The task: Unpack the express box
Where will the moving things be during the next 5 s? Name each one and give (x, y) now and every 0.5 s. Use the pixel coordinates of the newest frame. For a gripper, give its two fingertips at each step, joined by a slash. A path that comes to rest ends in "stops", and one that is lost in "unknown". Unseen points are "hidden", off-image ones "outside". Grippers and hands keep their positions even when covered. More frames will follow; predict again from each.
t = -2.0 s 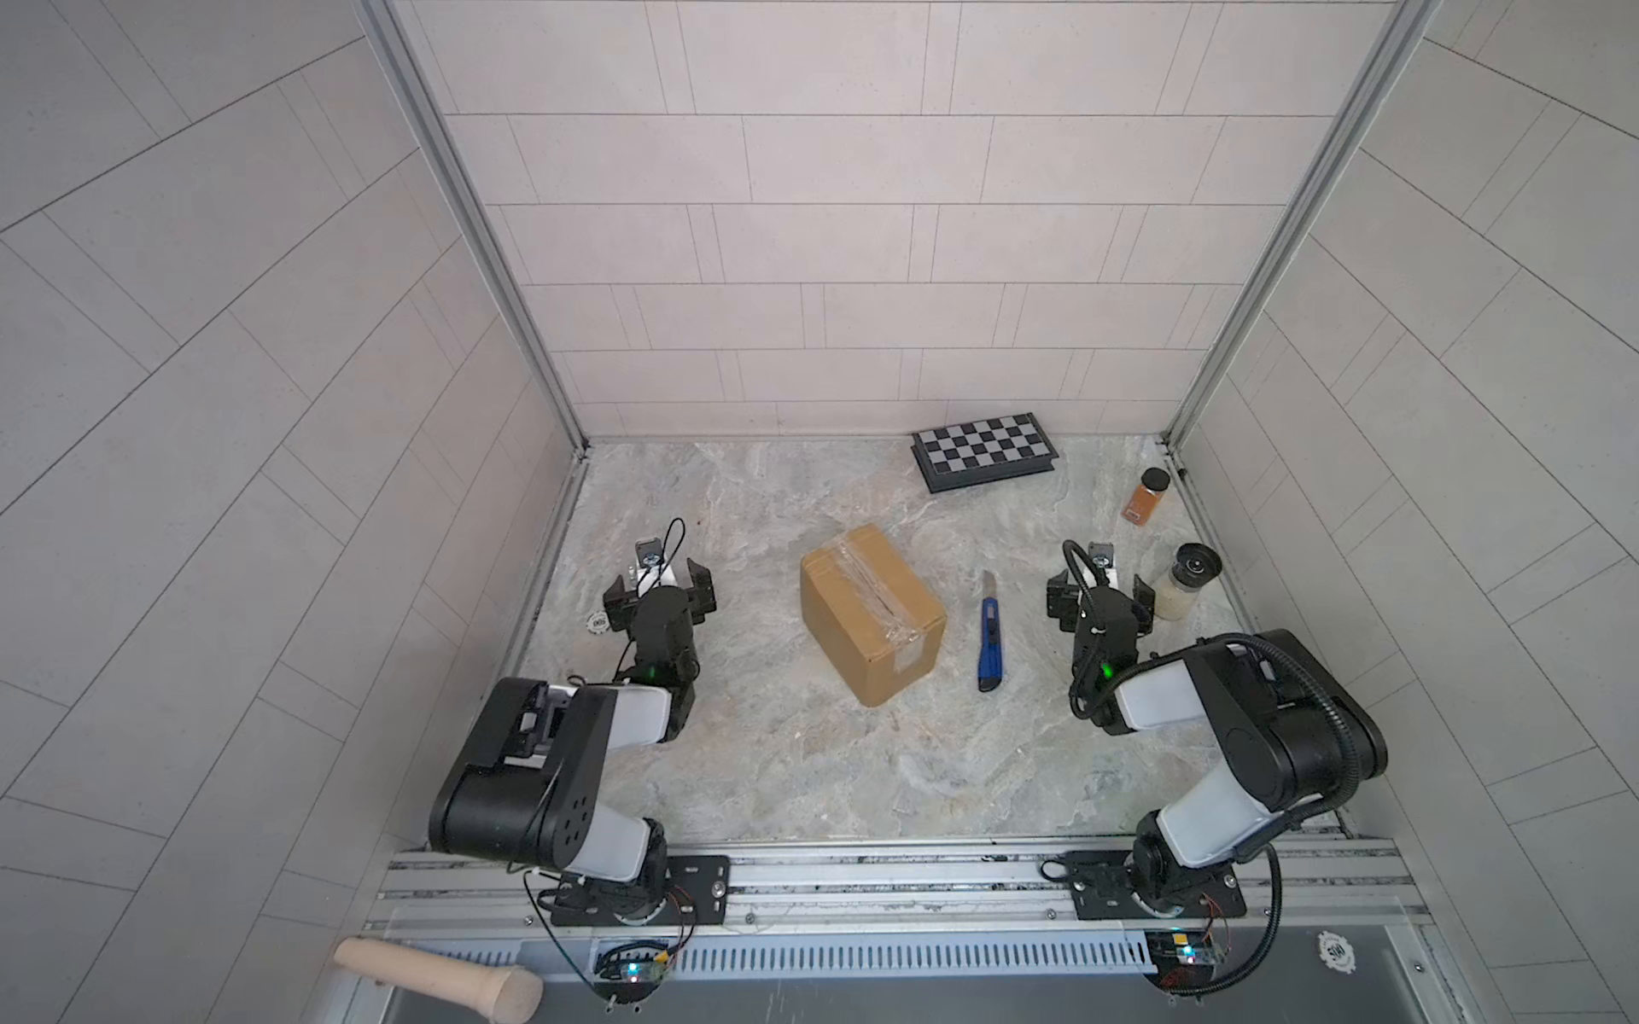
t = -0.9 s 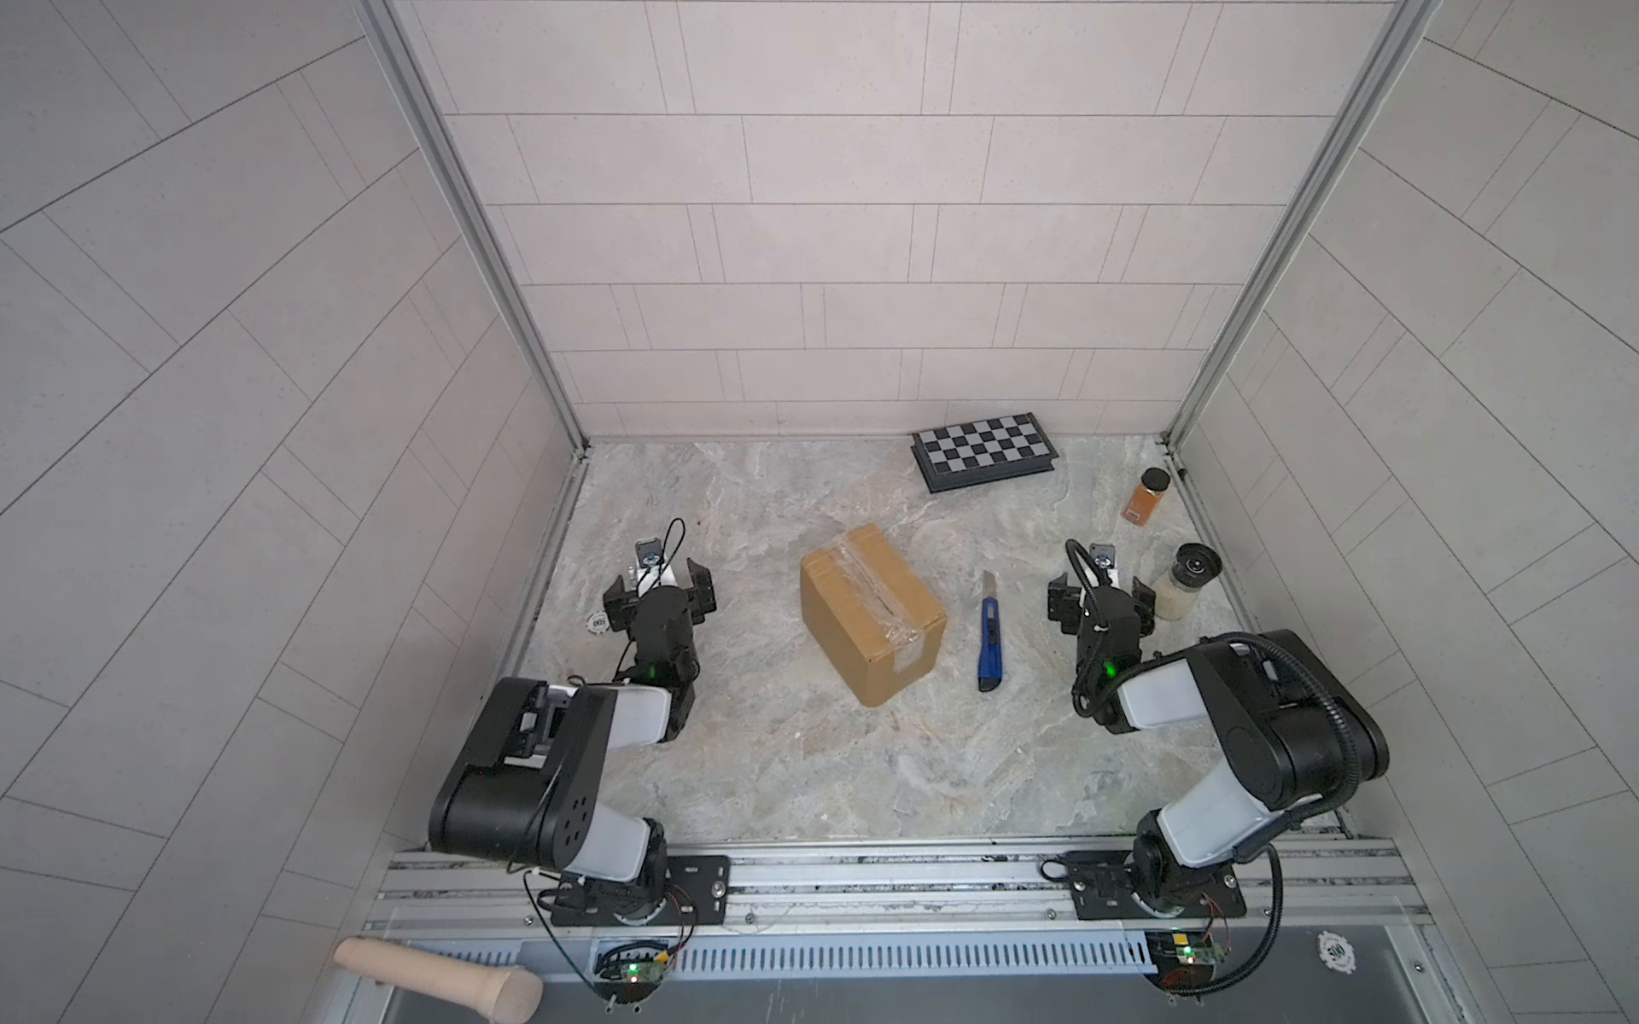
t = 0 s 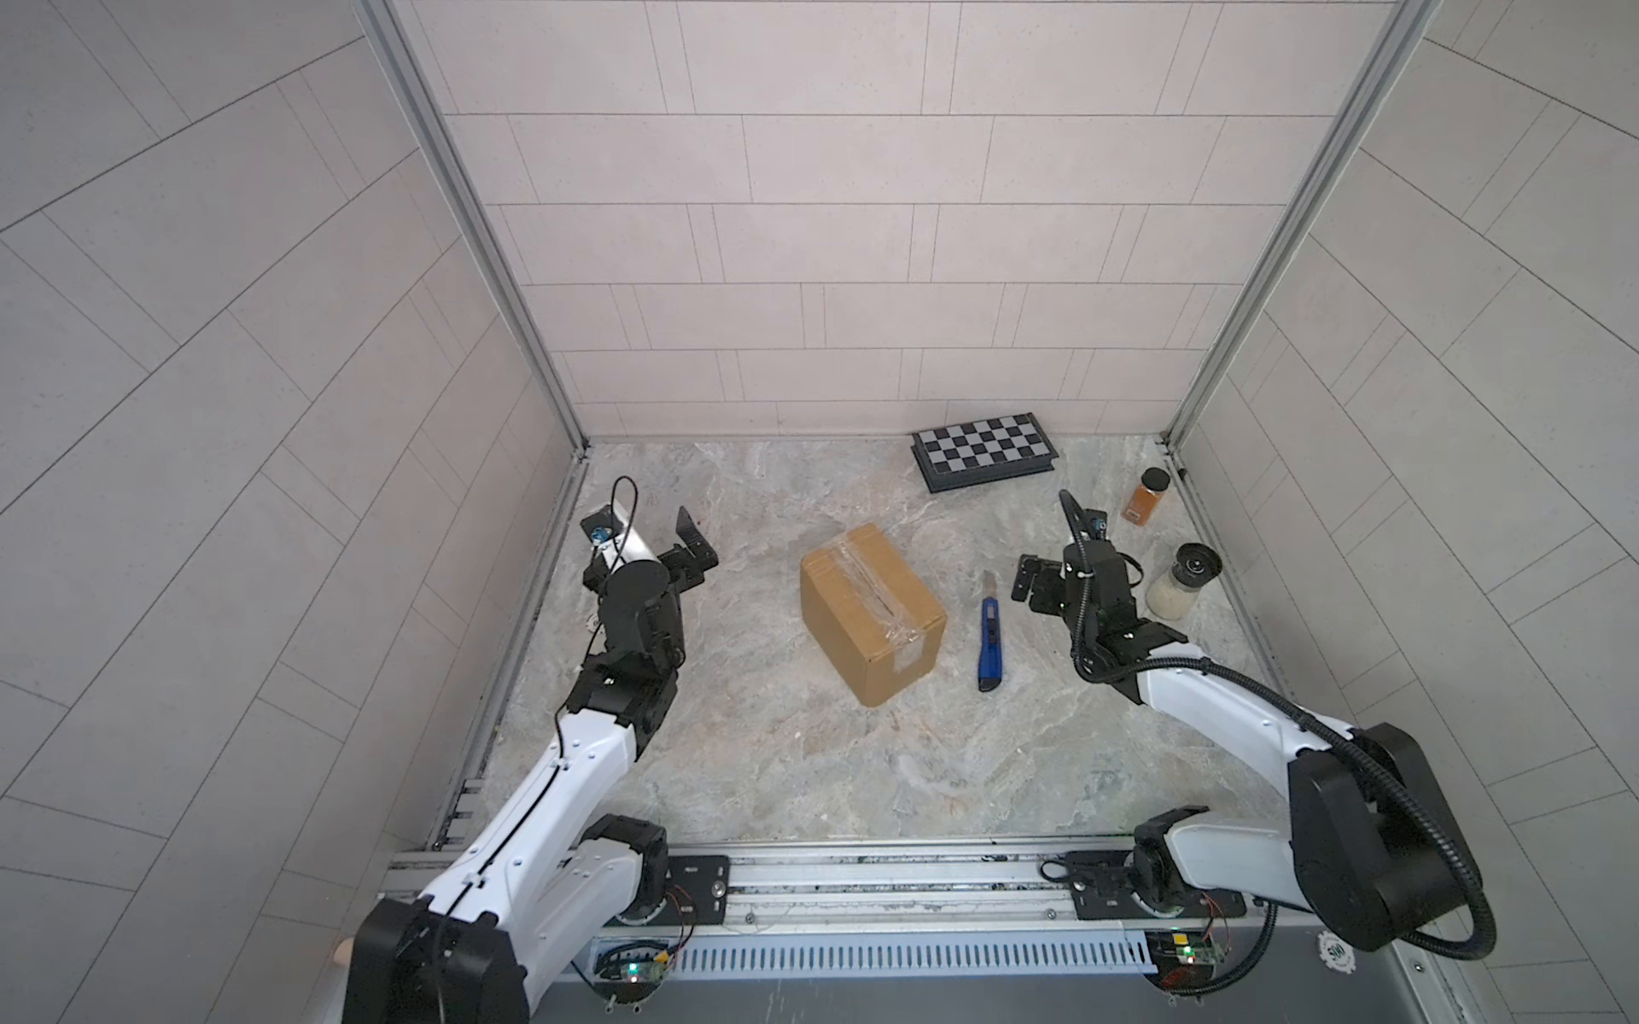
blue utility knife: (988, 635) (988, 635) (988, 635) (988, 635) (989, 635) (984, 620) (964, 577) (943, 534) (923, 520) (898, 529) (894, 528)
left gripper: (604, 515)/(684, 507) (612, 515)/(691, 507) (610, 515)/(689, 507) (610, 517)/(689, 509) (610, 517)/(688, 510) (649, 517)/(714, 517) (767, 516)/(798, 530) (885, 515)/(882, 544) (909, 504)/(899, 540) (902, 502)/(897, 531) (897, 504)/(894, 523)
right gripper: (1022, 561)/(1068, 494) (978, 604)/(1037, 563) (966, 632)/(1012, 625) (971, 639)/(1005, 635) (977, 643)/(1001, 640) (973, 631)/(995, 628) (956, 595)/(976, 591) (939, 560)/(958, 555) (920, 549)/(941, 544) (898, 562)/(918, 557) (896, 563)/(917, 558)

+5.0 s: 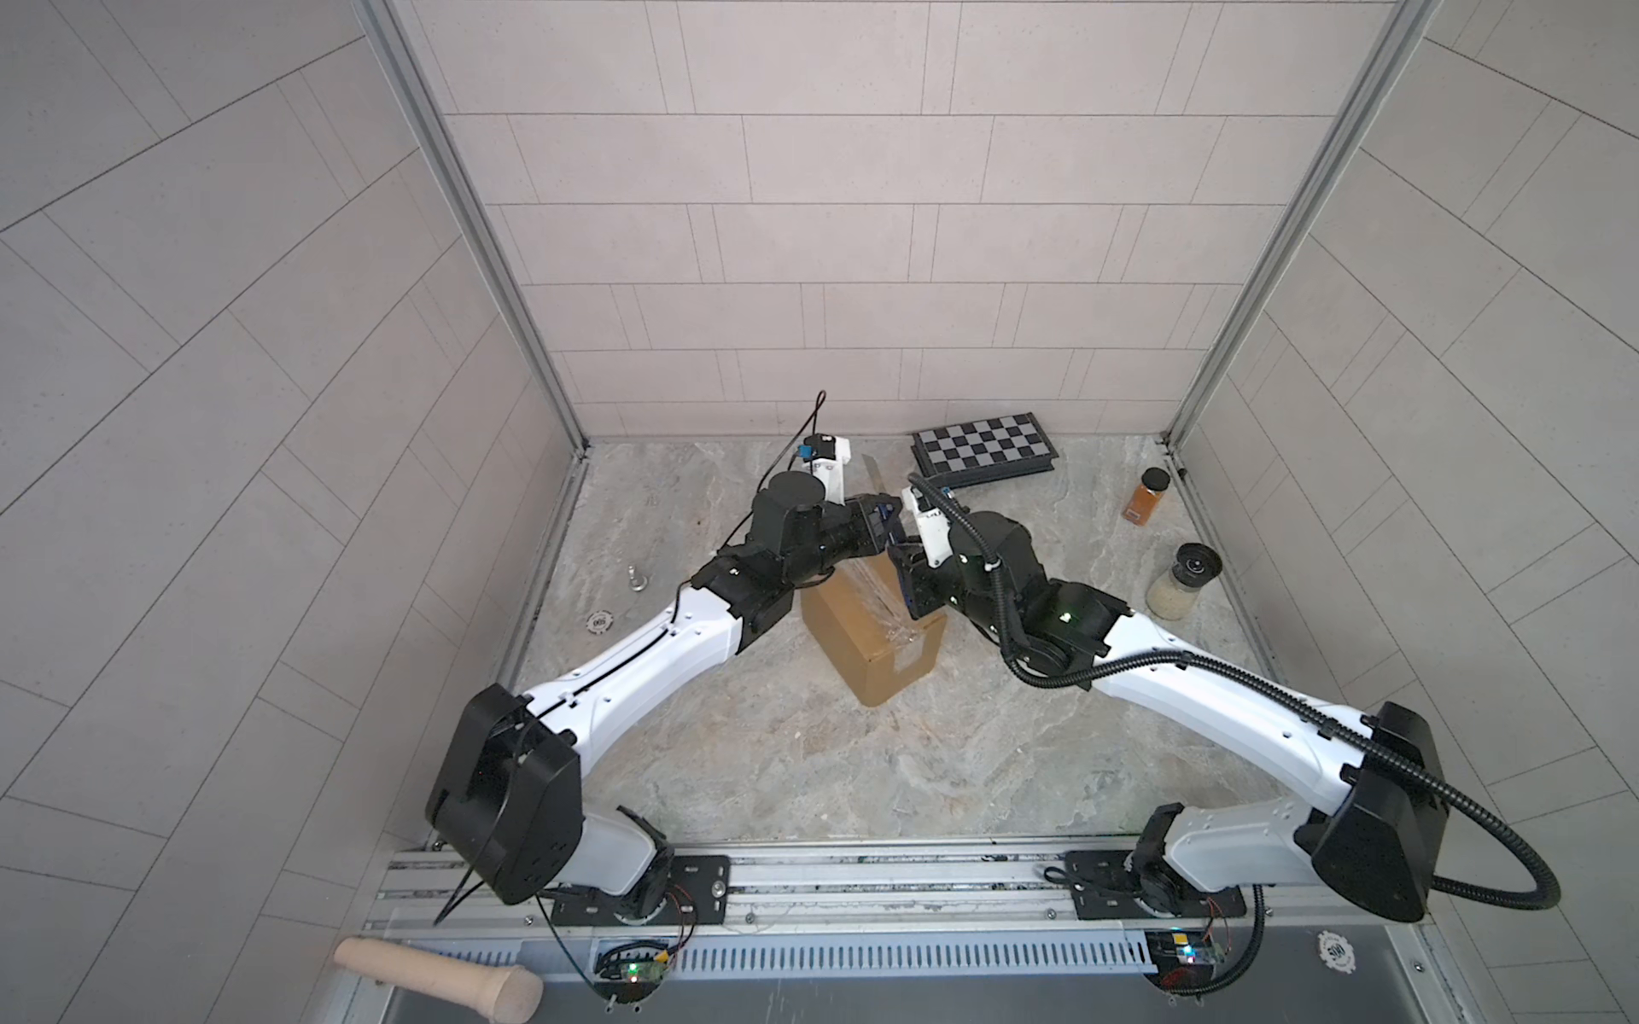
blue utility knife: (894, 527) (881, 535) (863, 497) (858, 492) (849, 483) (848, 481) (848, 483) (848, 484) (901, 468) (933, 477) (914, 516)
left gripper: (896, 504)/(894, 522) (873, 492)/(868, 512) (842, 451)/(850, 467) (833, 445)/(843, 461) (823, 443)/(834, 456) (822, 443)/(832, 456) (822, 445)/(832, 458) (820, 444)/(831, 457) (815, 460)/(824, 471) (813, 492)/(818, 506) (816, 523)/(821, 544)
right gripper: (896, 563)/(917, 558) (909, 548)/(955, 540) (902, 521)/(935, 513) (881, 519)/(901, 507) (867, 515)/(883, 505) (866, 515)/(879, 504) (866, 515)/(878, 504) (866, 515)/(878, 504) (921, 501)/(935, 489) (951, 505)/(965, 492) (935, 540)/(945, 527)

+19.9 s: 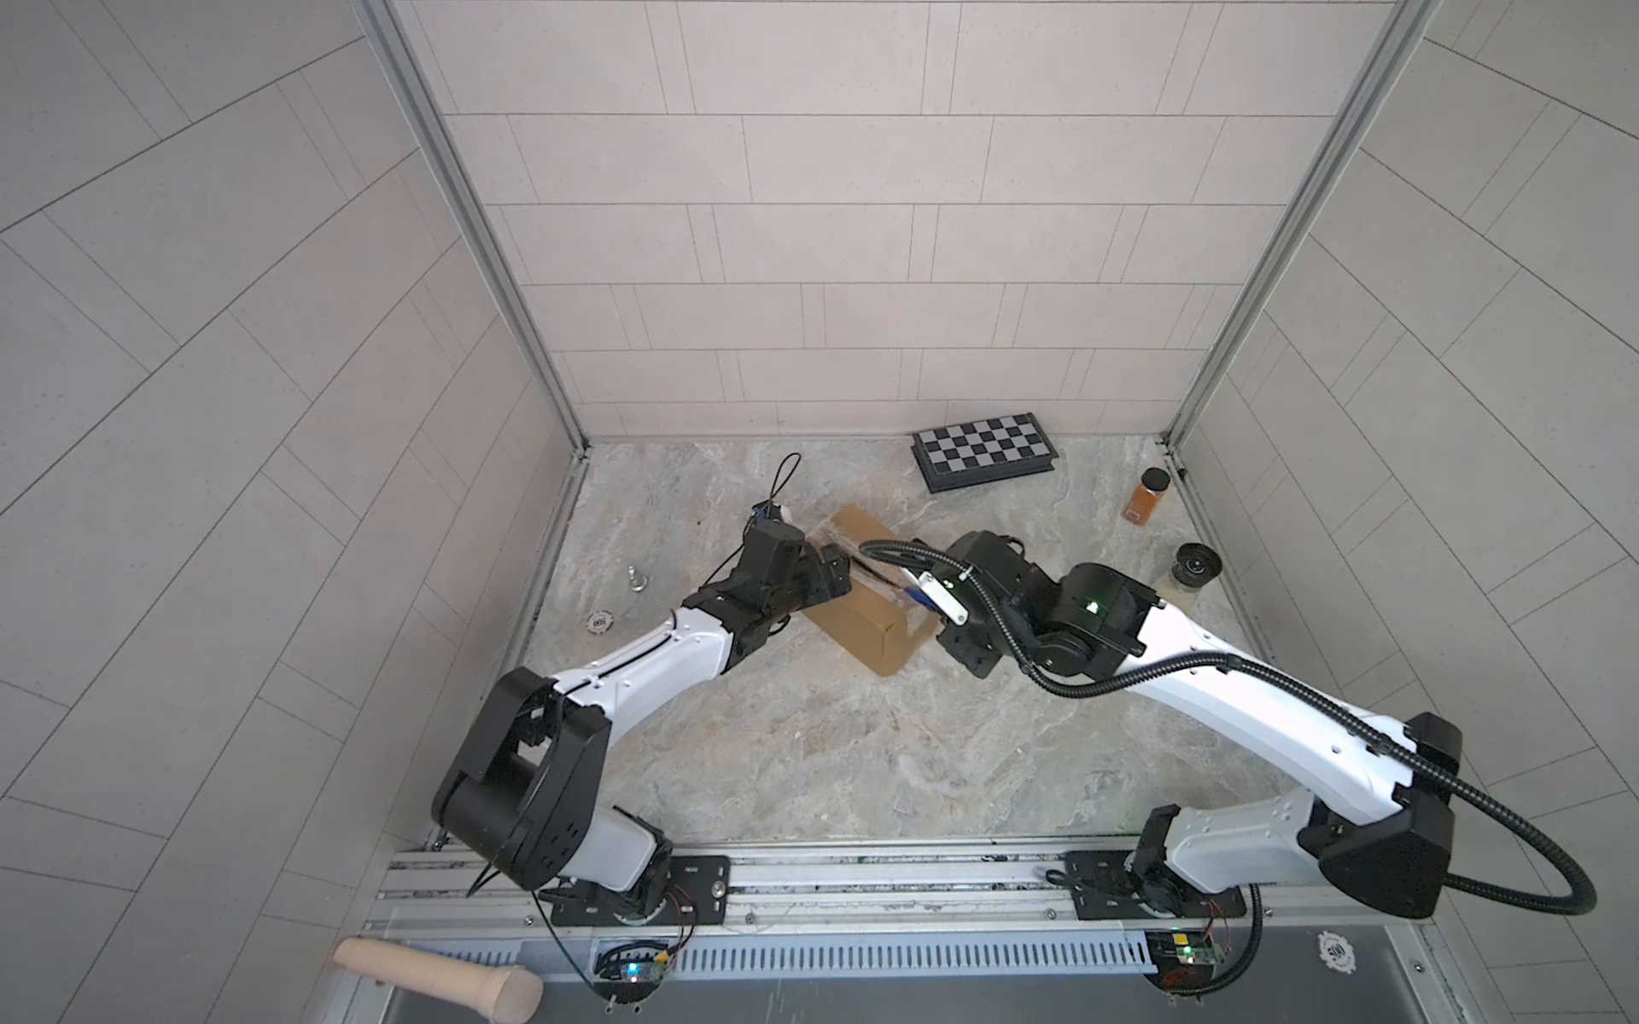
blue utility knife: (917, 596) (925, 602) (909, 594) (927, 602) (912, 594) (988, 579) (991, 604) (963, 594) (937, 532) (978, 525) (989, 548)
left gripper: (843, 550)/(850, 586) (837, 548)/(845, 584) (830, 543)/(837, 579) (830, 543)/(837, 579) (827, 543)/(835, 579) (827, 540)/(835, 576) (807, 509)/(814, 545) (804, 497)/(812, 527) (848, 561)/(845, 593) (821, 540)/(819, 573) (816, 517)/(814, 548)
right gripper: (935, 614)/(942, 602) (942, 622)/(950, 609) (927, 612)/(935, 599) (945, 620)/(953, 607) (930, 612)/(937, 599) (1009, 602)/(1017, 589) (1001, 622)/(1012, 612) (978, 614)/(986, 602) (945, 549)/(955, 538) (983, 541)/(993, 530) (999, 564)/(1008, 554)

